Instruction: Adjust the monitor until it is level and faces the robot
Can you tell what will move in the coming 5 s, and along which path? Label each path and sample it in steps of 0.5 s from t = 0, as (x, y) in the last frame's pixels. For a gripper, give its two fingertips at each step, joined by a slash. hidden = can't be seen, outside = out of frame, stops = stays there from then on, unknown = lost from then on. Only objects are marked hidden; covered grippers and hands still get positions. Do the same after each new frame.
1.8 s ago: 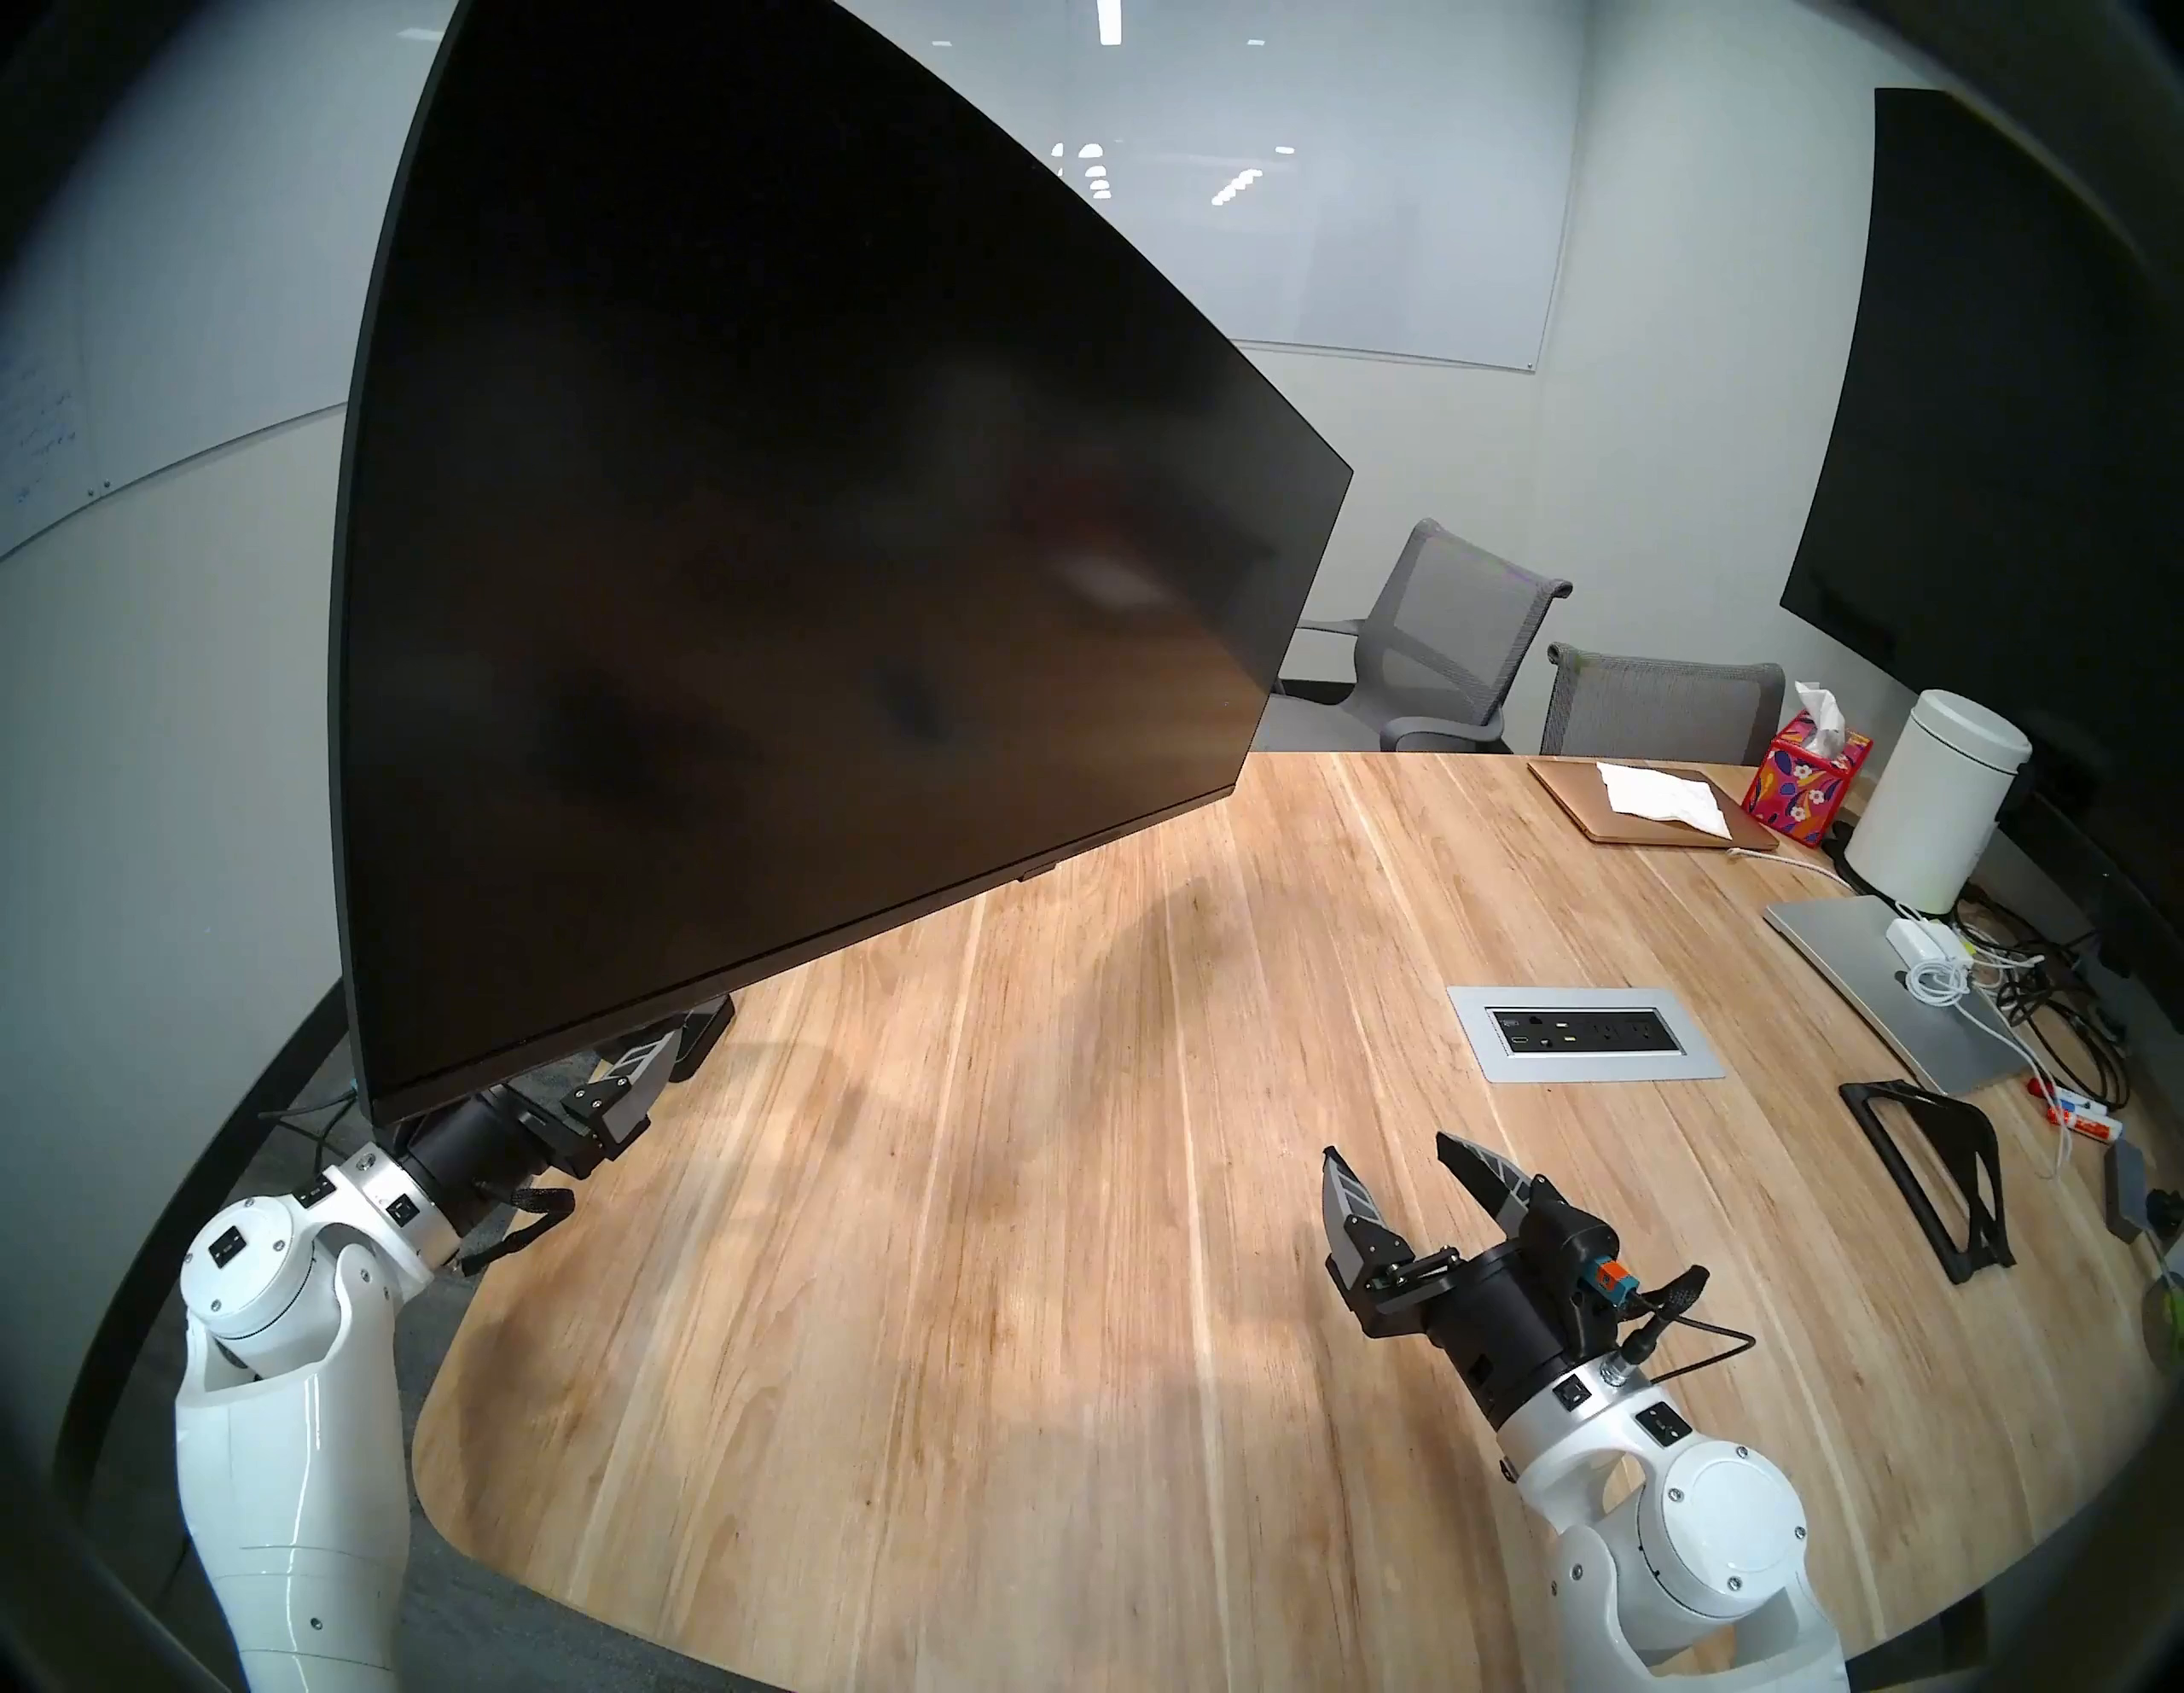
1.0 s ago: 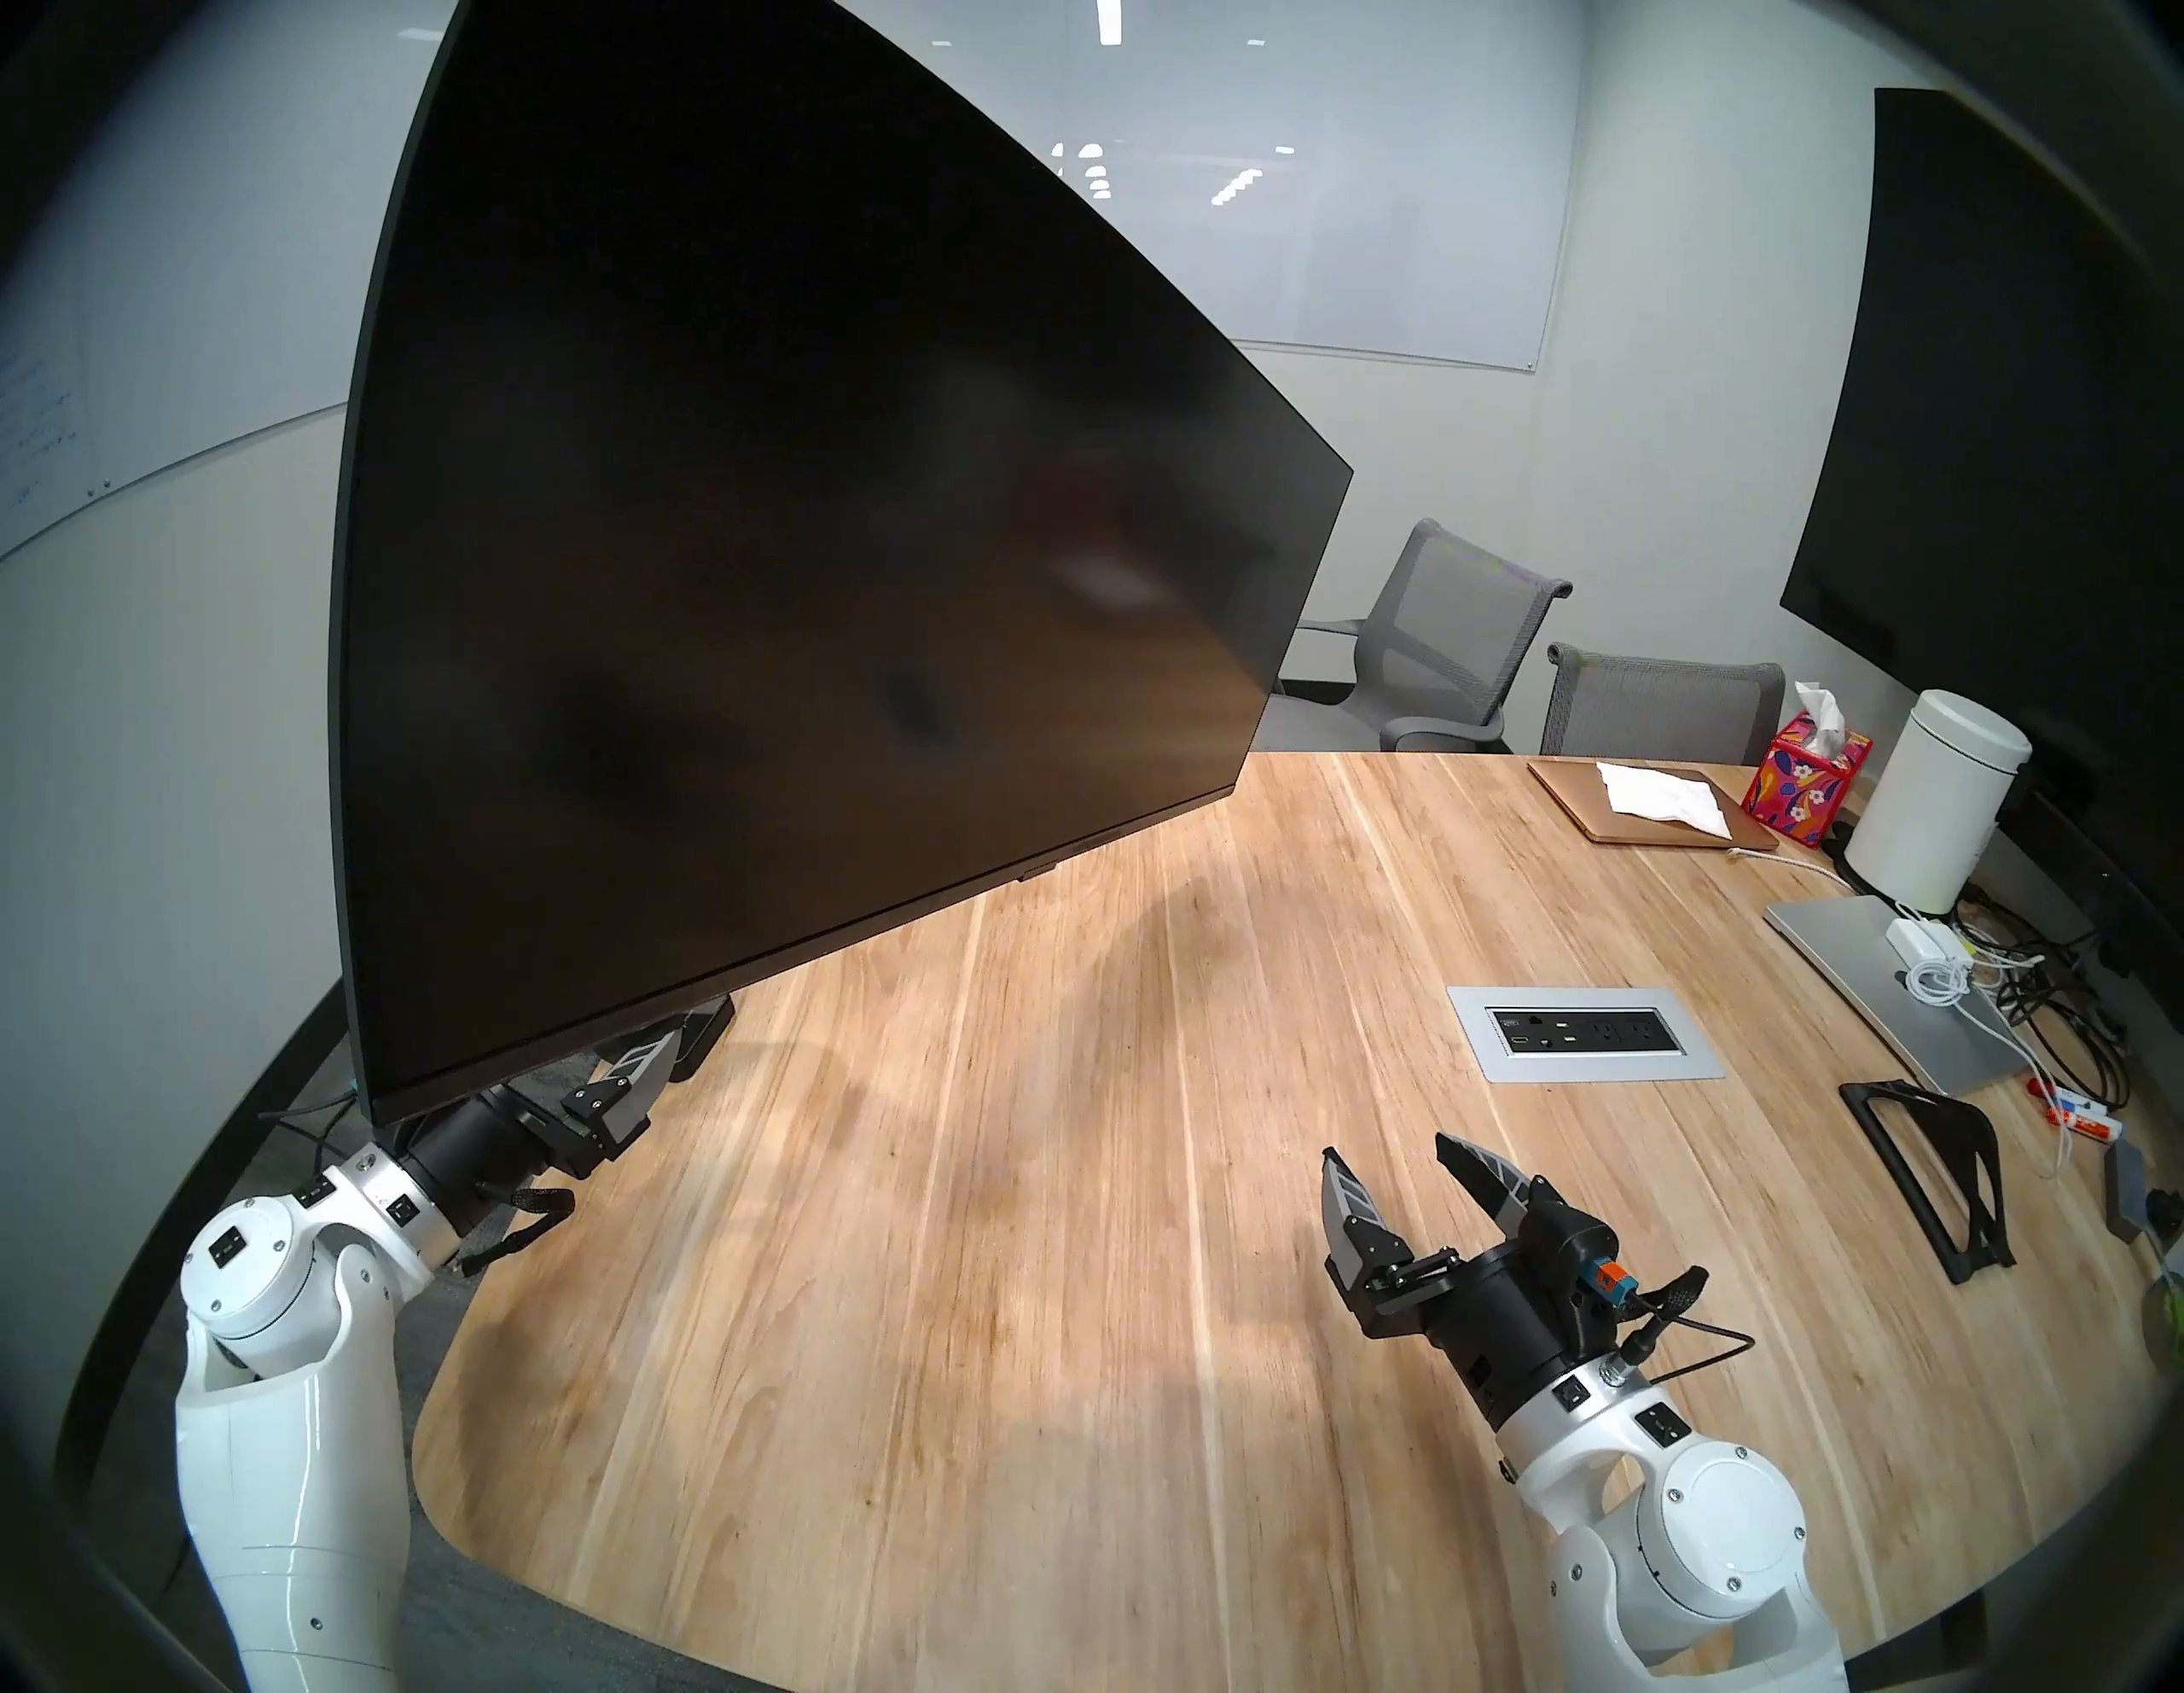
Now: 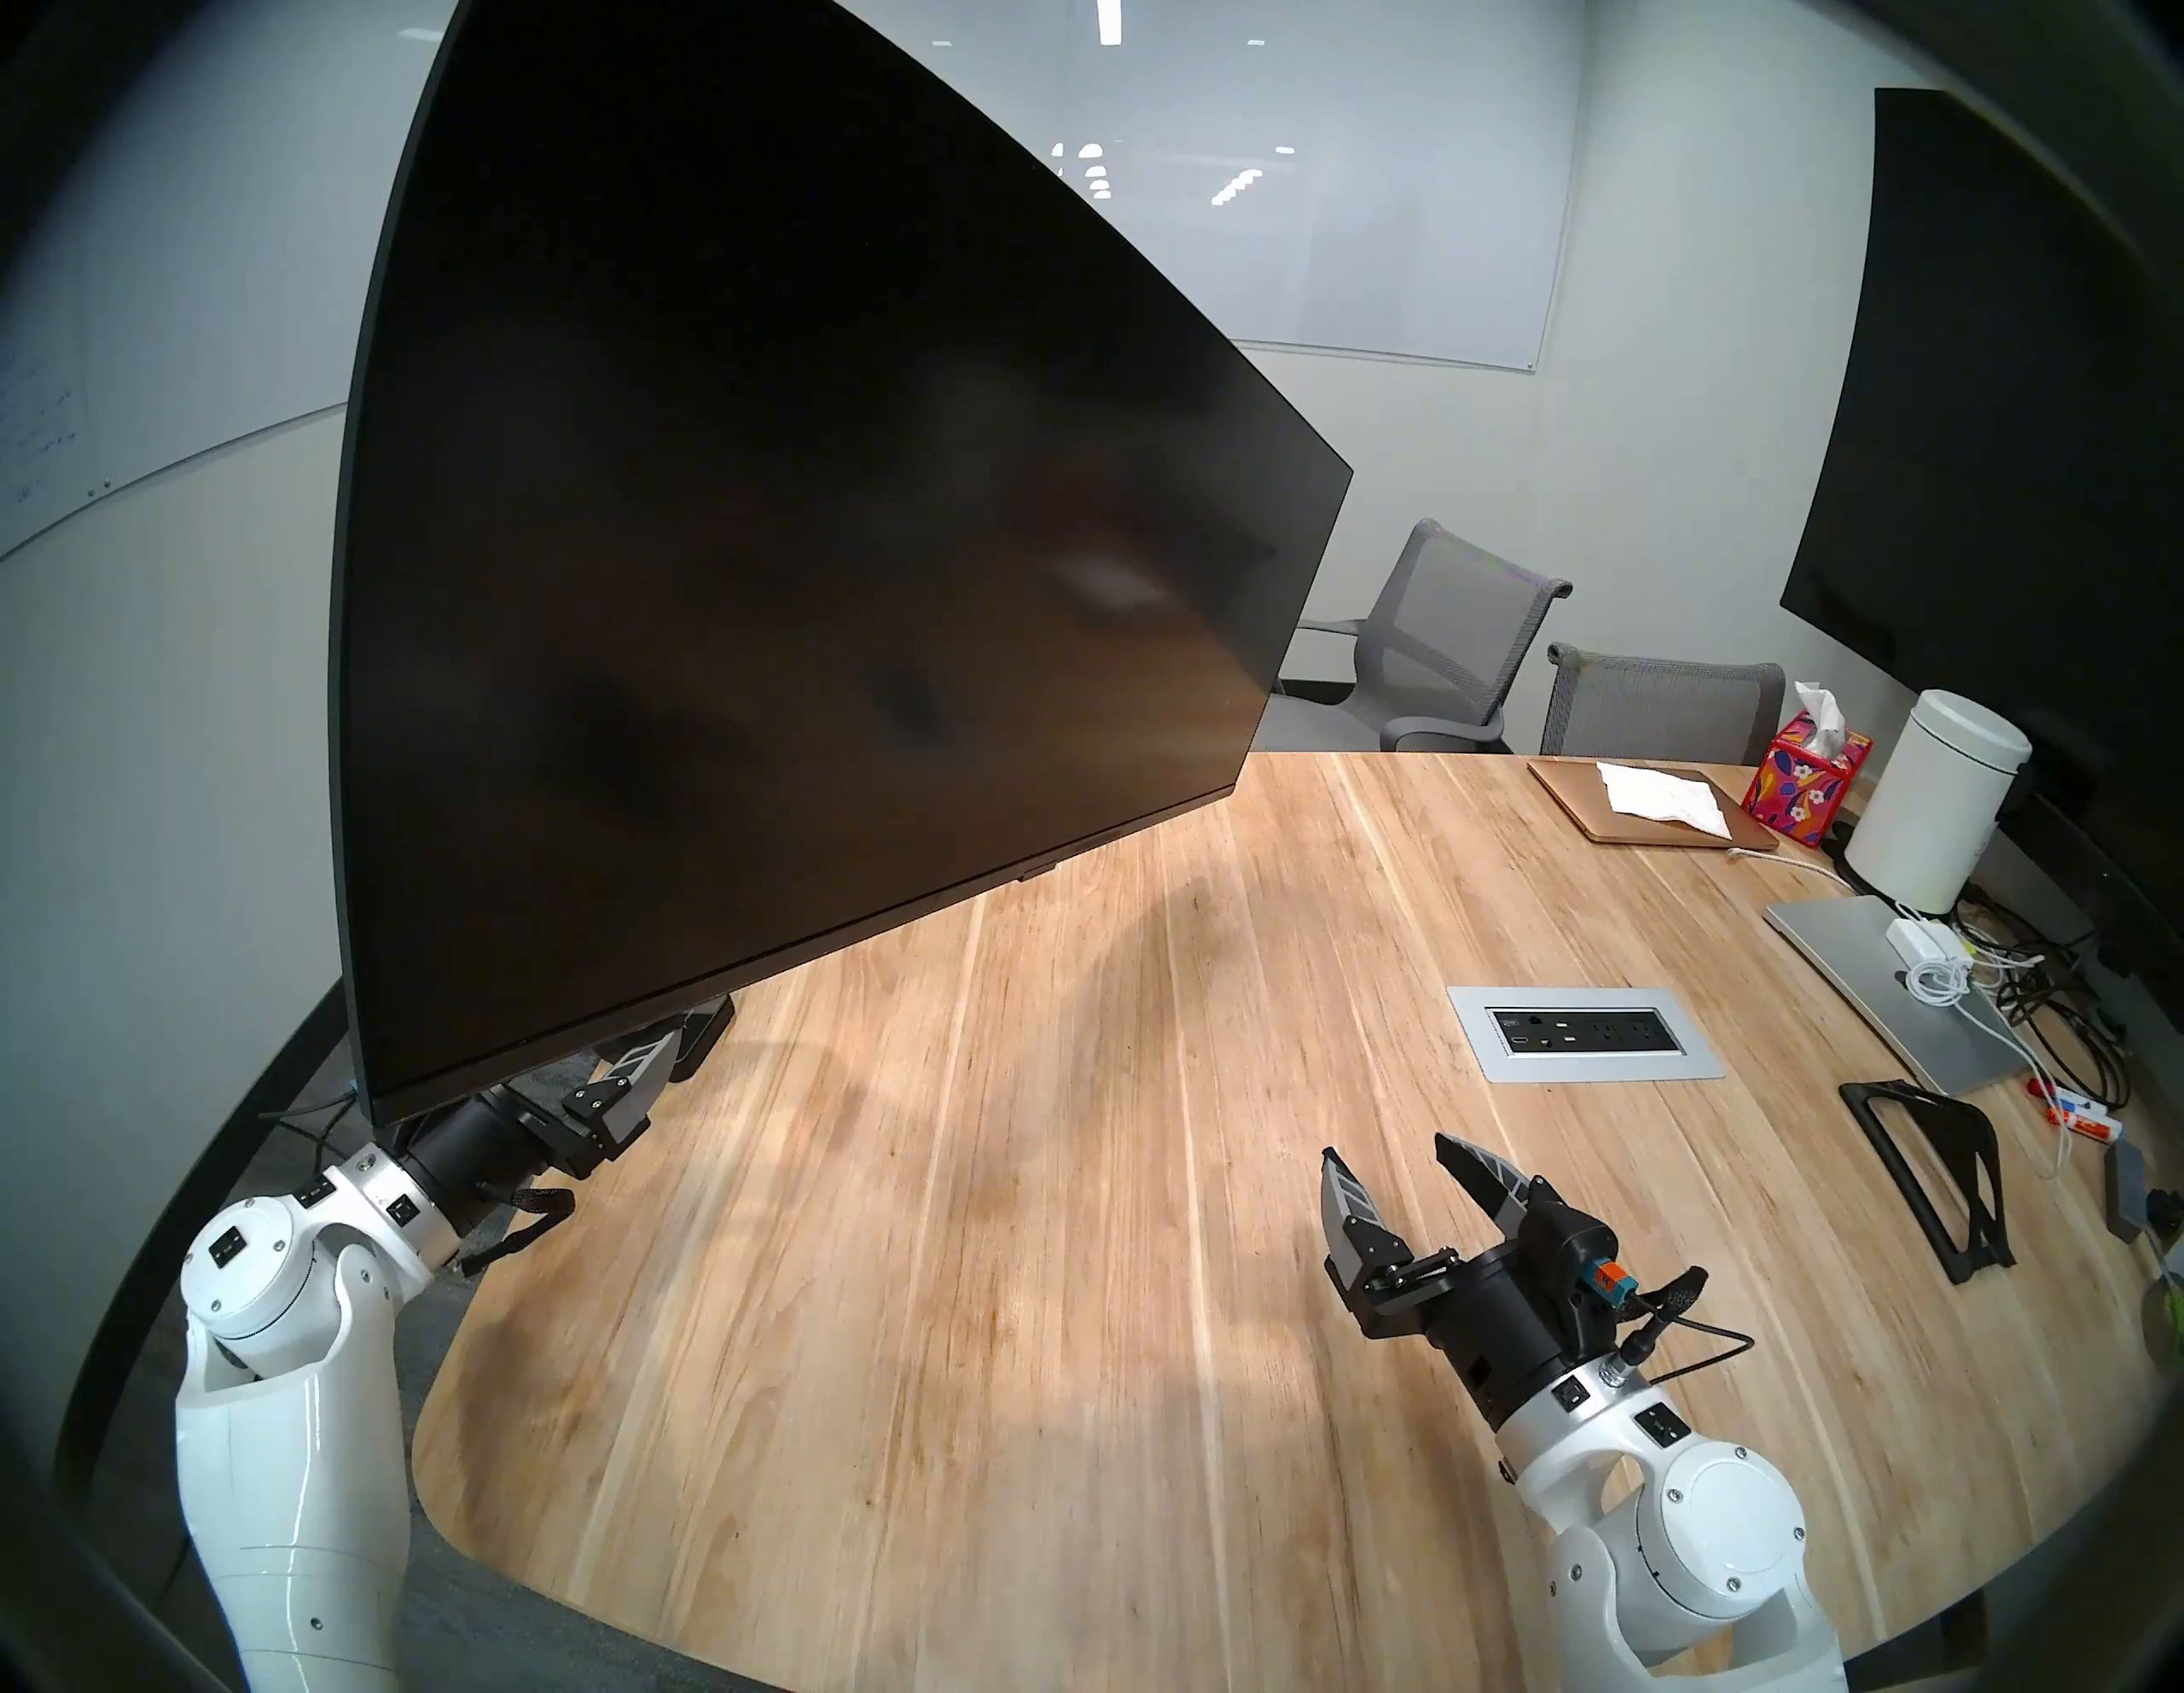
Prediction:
robot's left gripper: (602, 989)/(678, 1023) (598, 996)/(675, 1032) (579, 1022)/(656, 1067) (550, 1043)/(616, 1097) (515, 1053)/(575, 1112) (489, 1065)/(542, 1126) (454, 1078)/(494, 1151) (405, 1062)/(442, 1131) (393, 1061)/(421, 1128) (383, 1064)/(401, 1142) (398, 1067)/(411, 1165)

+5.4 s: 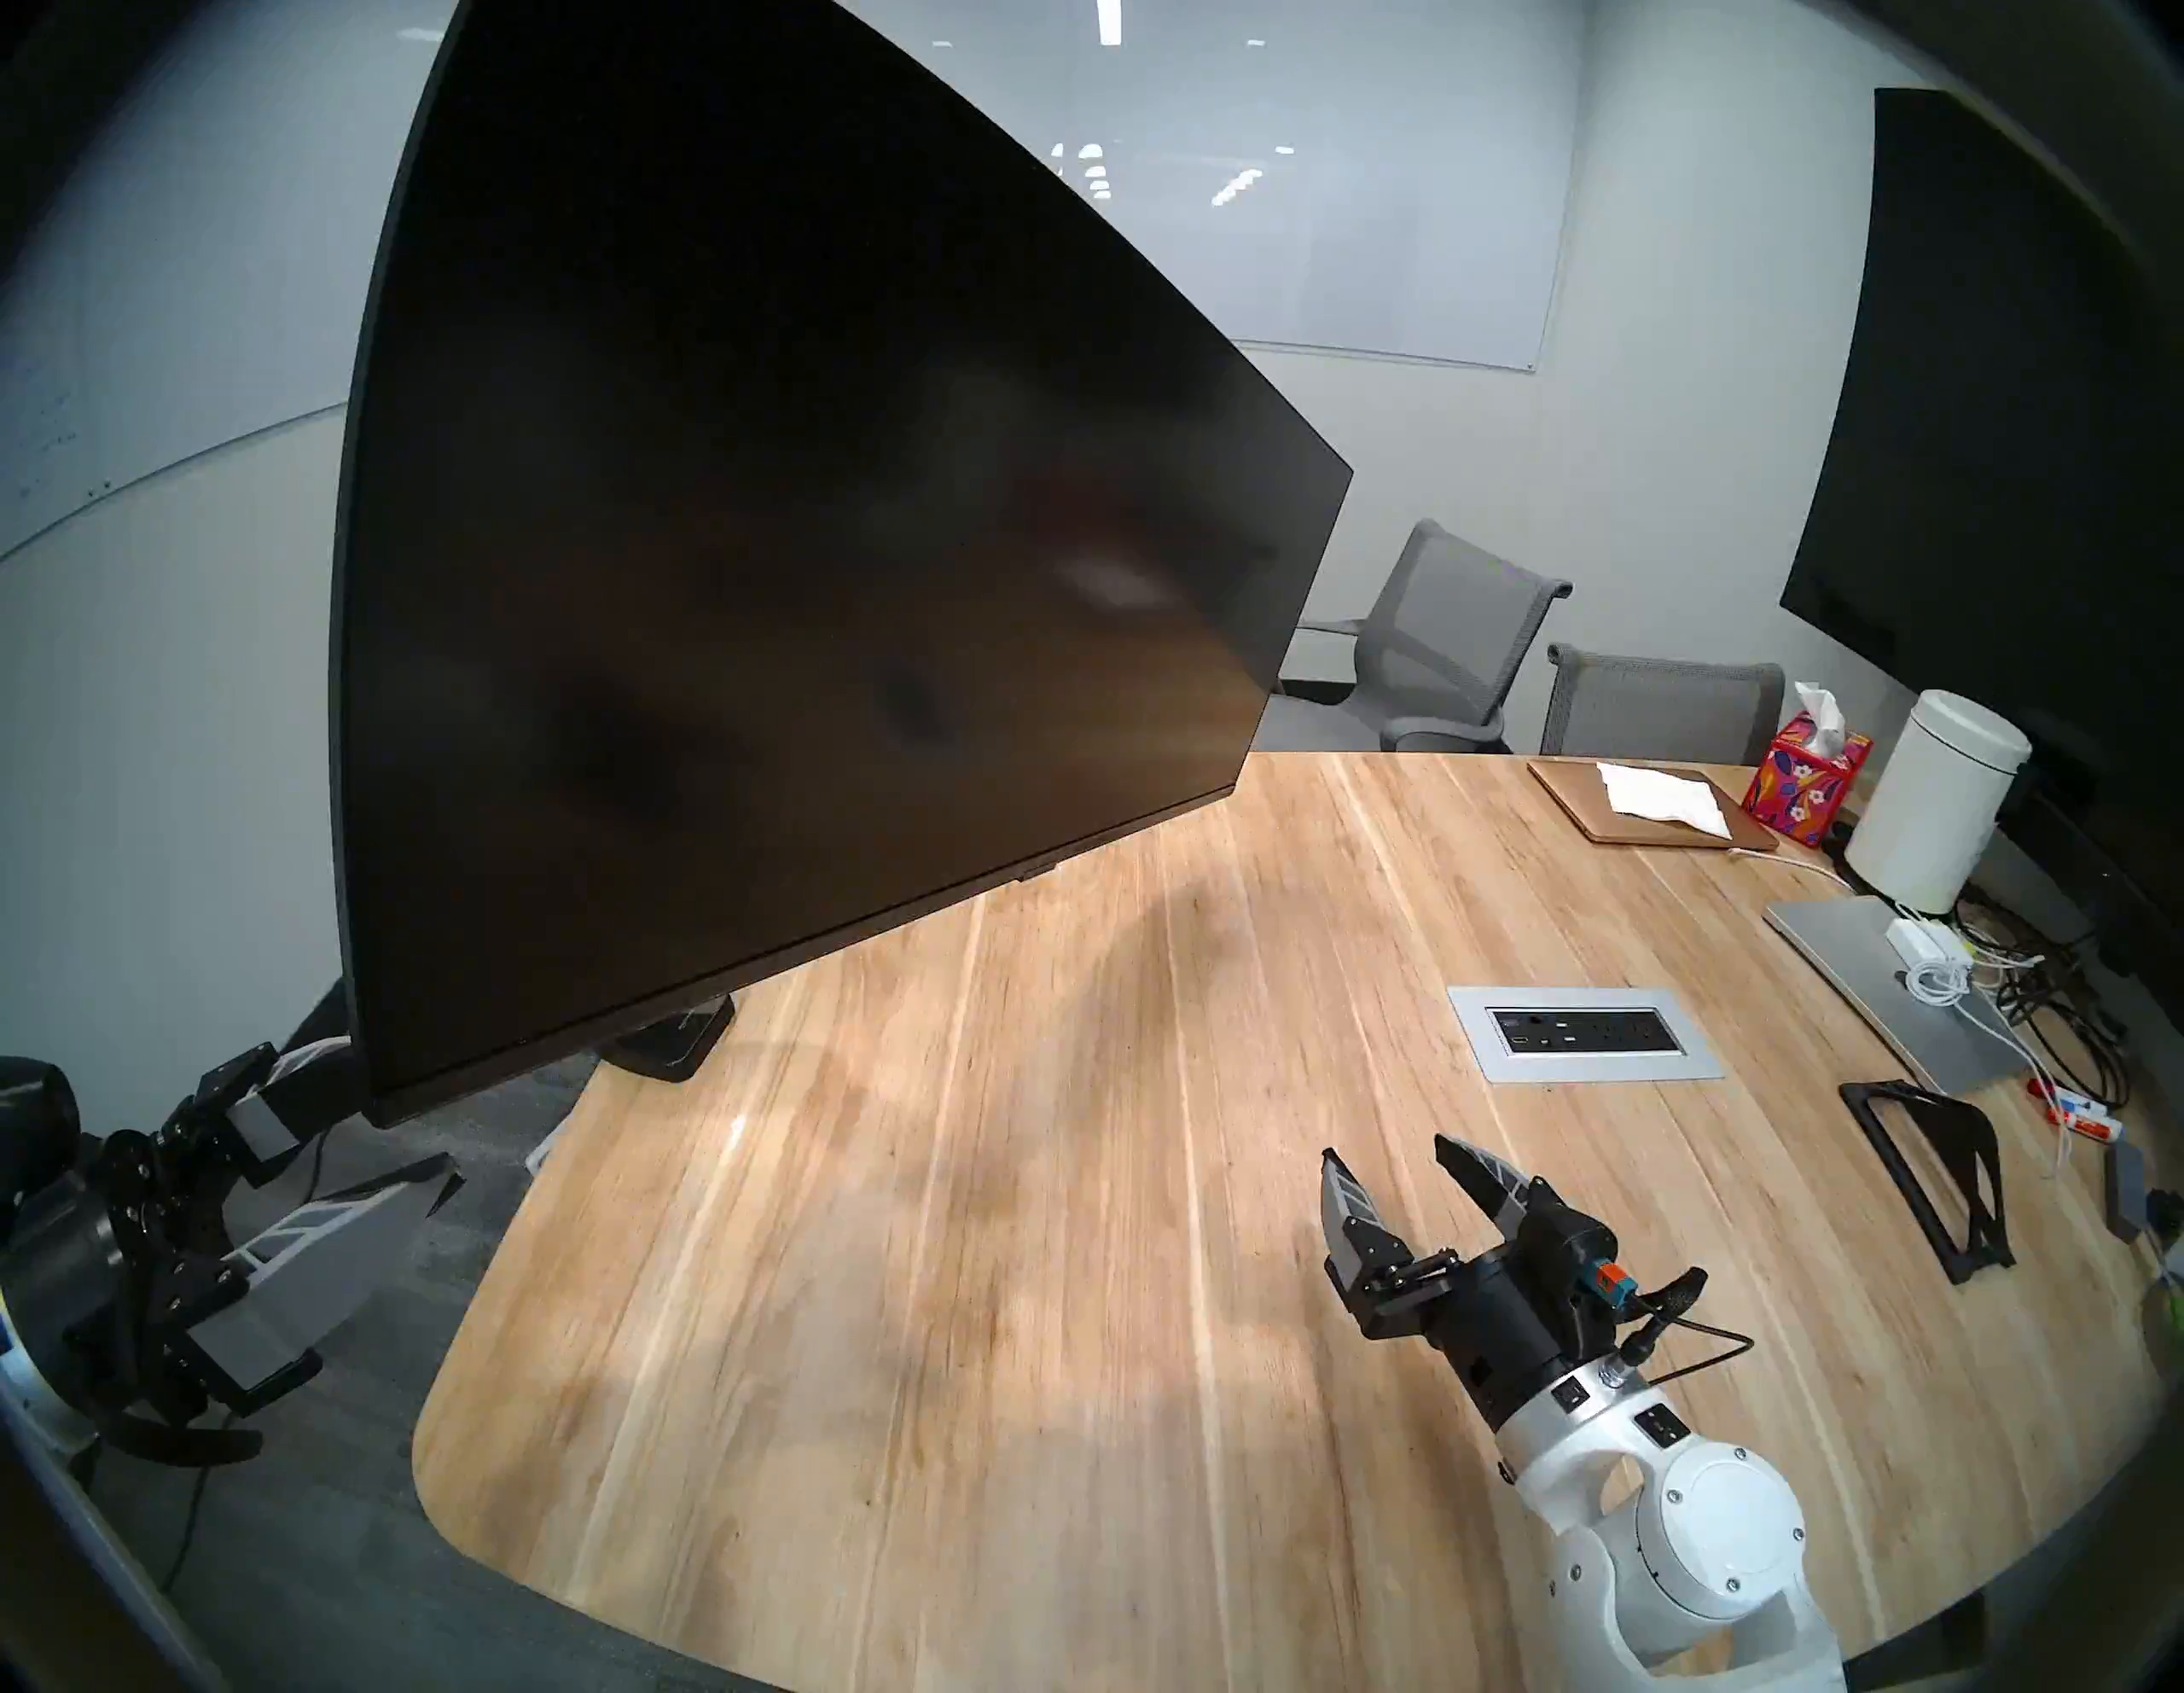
robot's left gripper: (430, 1050)/(442, 1162) (439, 1024)/(458, 1128) (461, 1052)/(474, 1103) (468, 1049)/(479, 1090) (419, 996)/(429, 1021) (387, 952)/(396, 970) (390, 945)/(423, 987) (360, 973)/(380, 1023) (378, 1041)/(394, 1088) (353, 1056)/(341, 1121) (334, 1131)/(328, 1151)

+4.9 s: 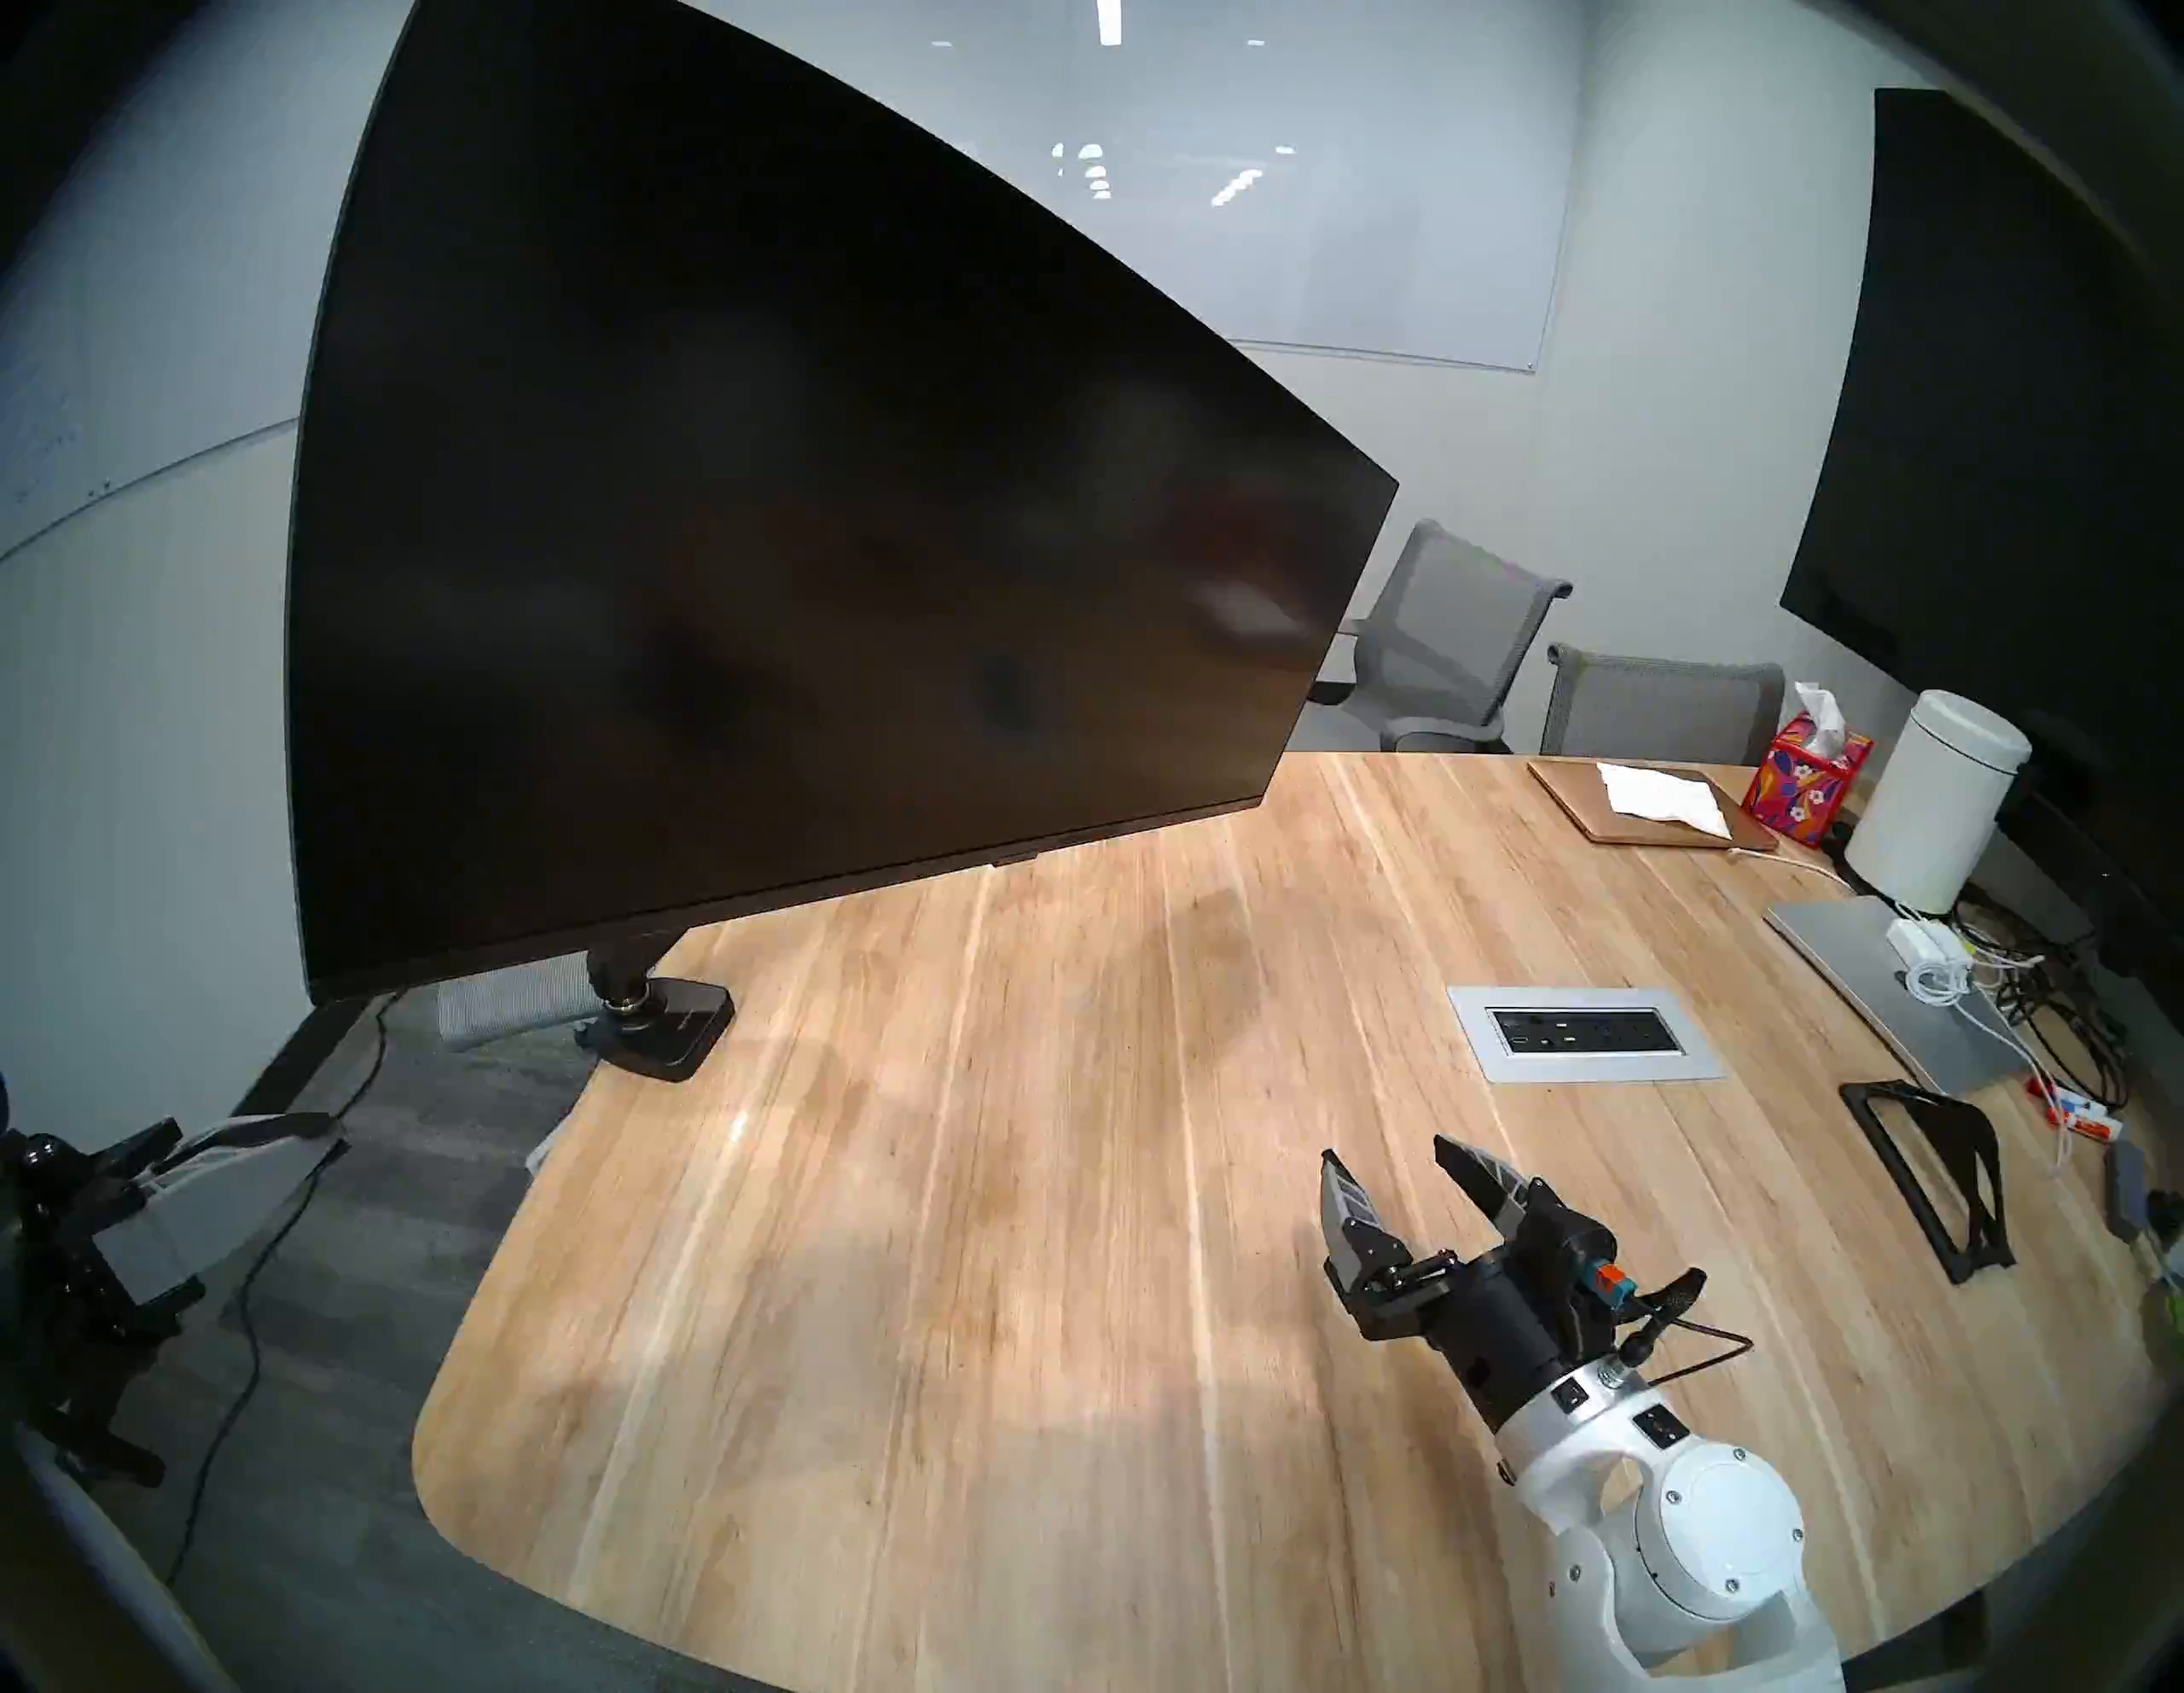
black curved monitor: (781, 505) (781, 505) (781, 505) (780, 505) (777, 505) (775, 505) (780, 501) (787, 499) (798, 502) (819, 505) (831, 505)
robot's left gripper: (339, 1108)/(325, 1151) (386, 1149)/(385, 1152) (414, 1054)/(416, 1057) (412, 984)/(413, 986) (425, 966)/(428, 968) (403, 937)/(405, 938) (377, 901)/(379, 902) (366, 865)/(368, 865) (381, 845)/(383, 845) (405, 835)/(407, 835) (400, 816)/(403, 816)

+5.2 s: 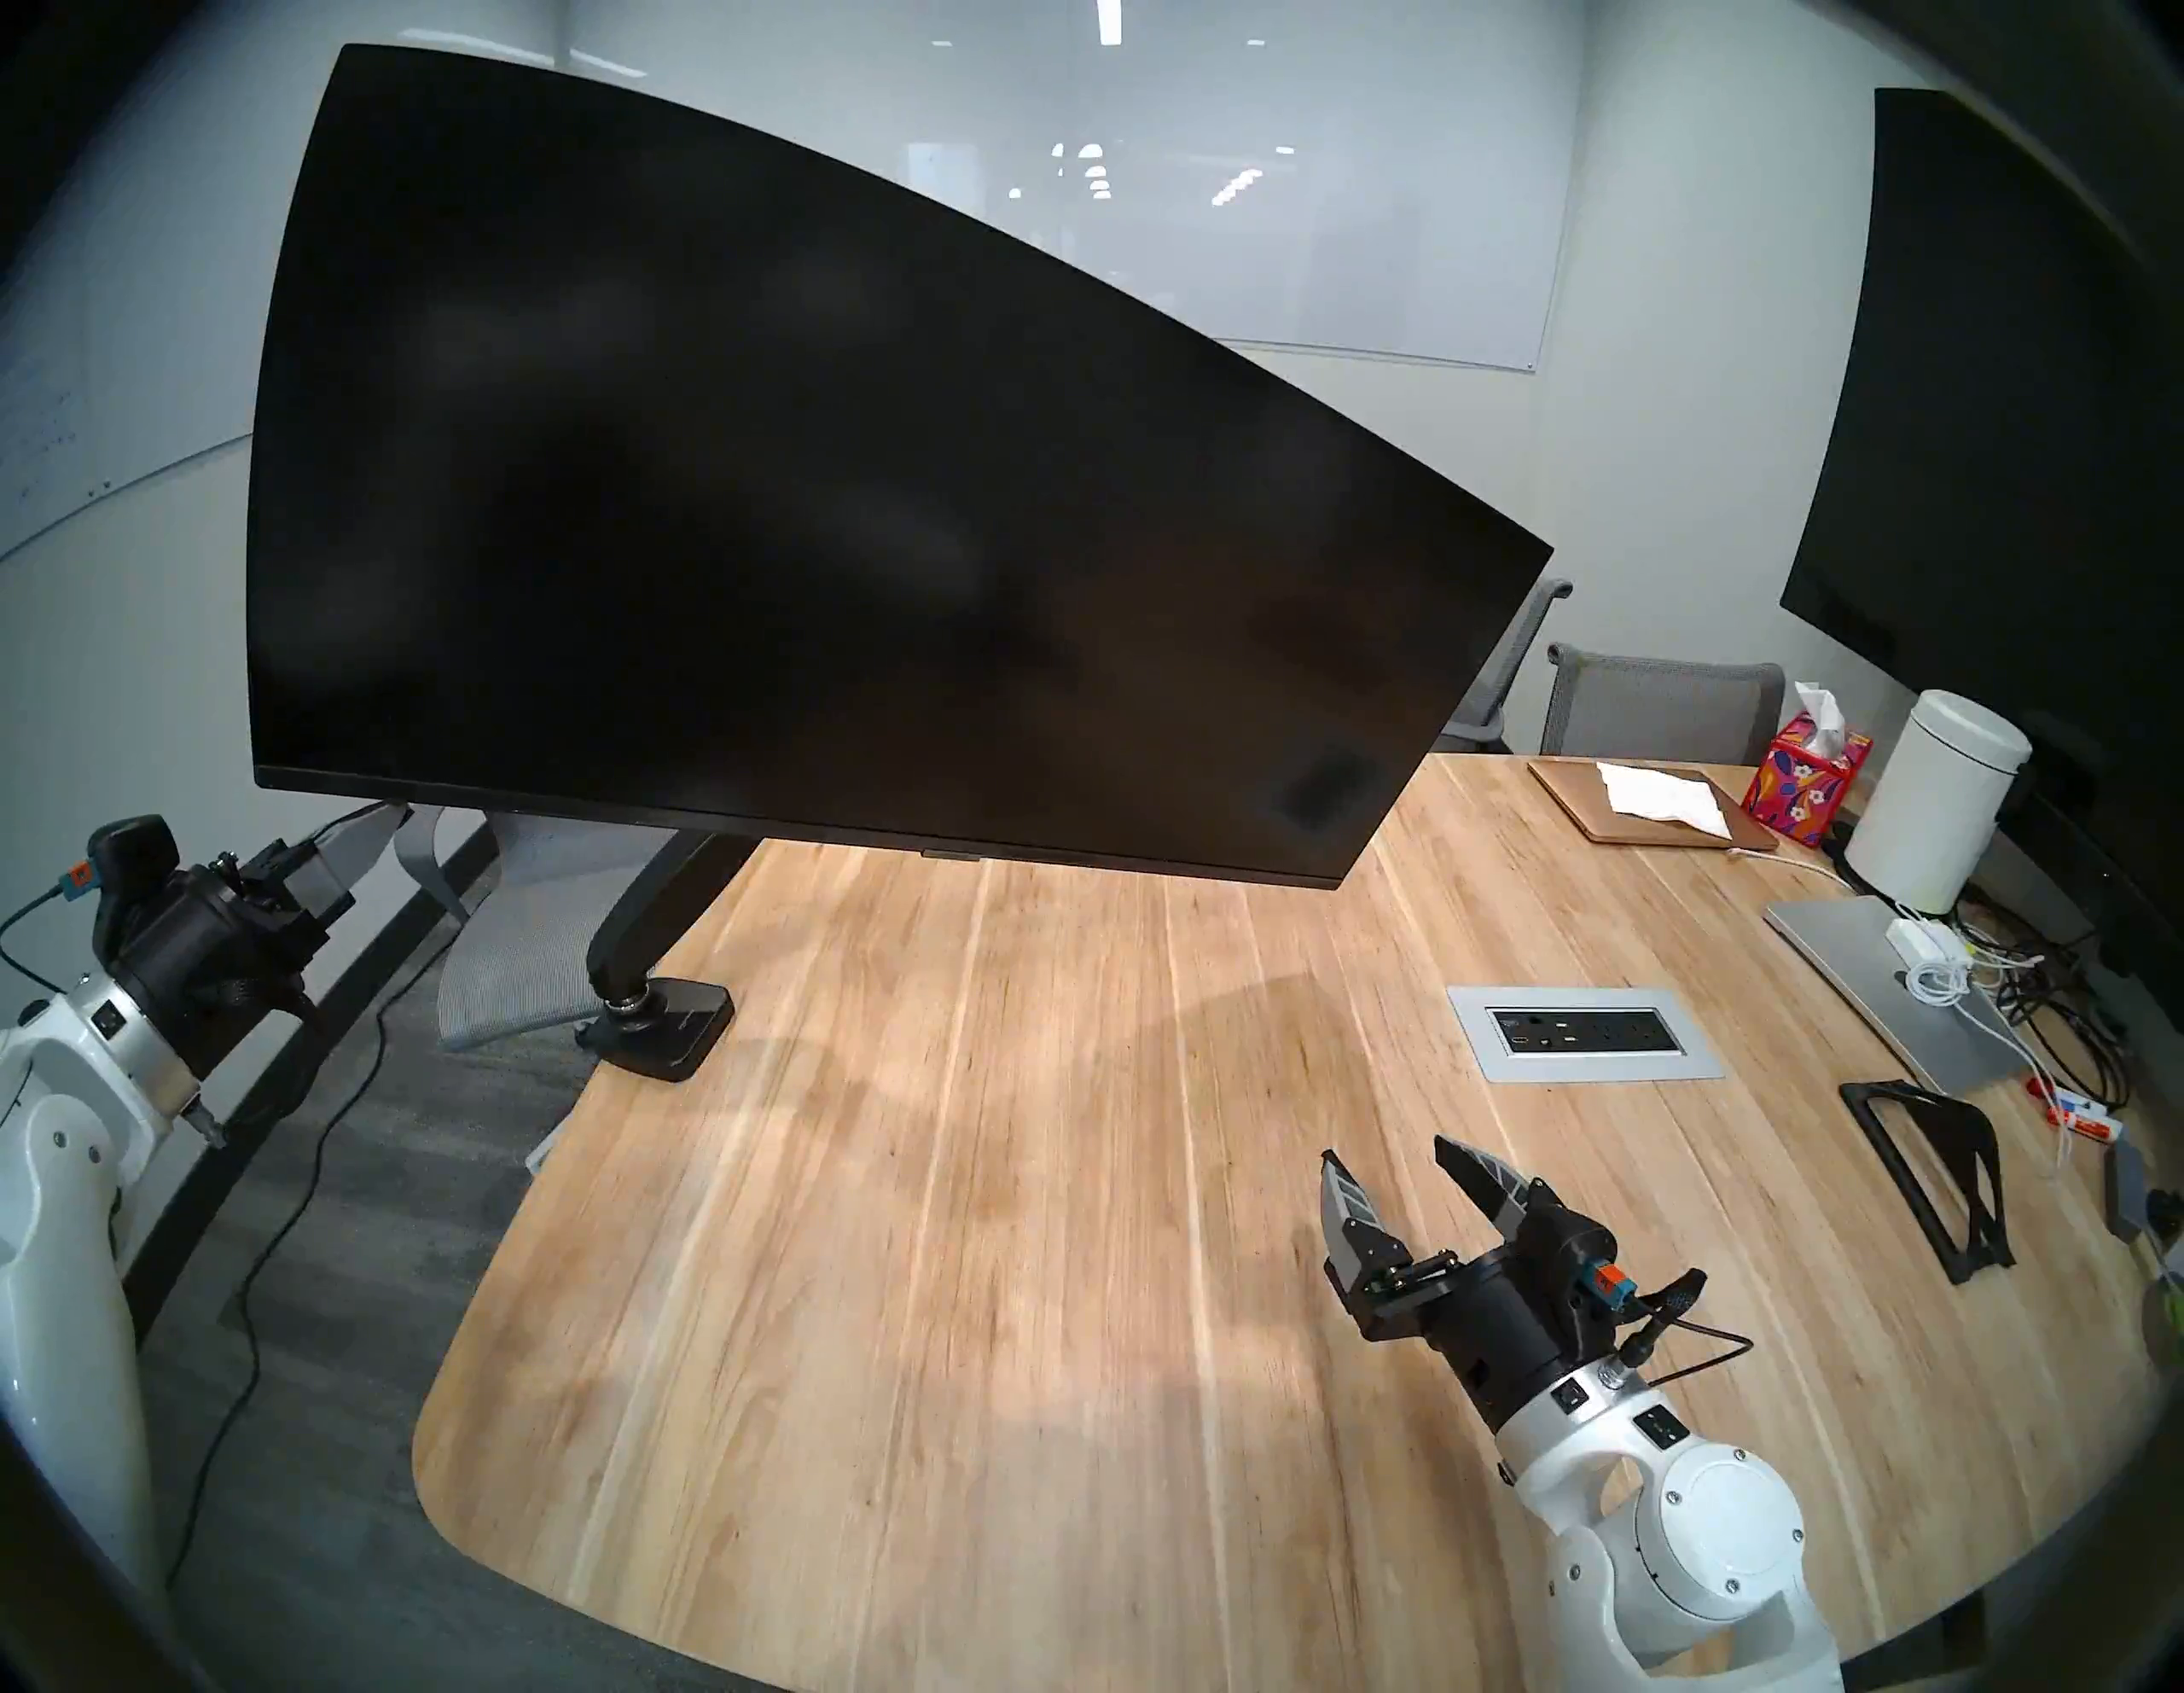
black curved monitor: (836, 505) (842, 509) (855, 511) (876, 518) (889, 522) stops
robot's left gripper: (395, 806)/(397, 805) (382, 784)/(384, 784) (378, 757)/(381, 757) (385, 742)/(388, 741) (379, 727)/(382, 726) (364, 712)/(367, 712) (356, 706)/(359, 705) (347, 730)/(349, 730) (386, 819)/(388, 819) (484, 939)/(486, 940) (551, 1046)/(554, 1048)

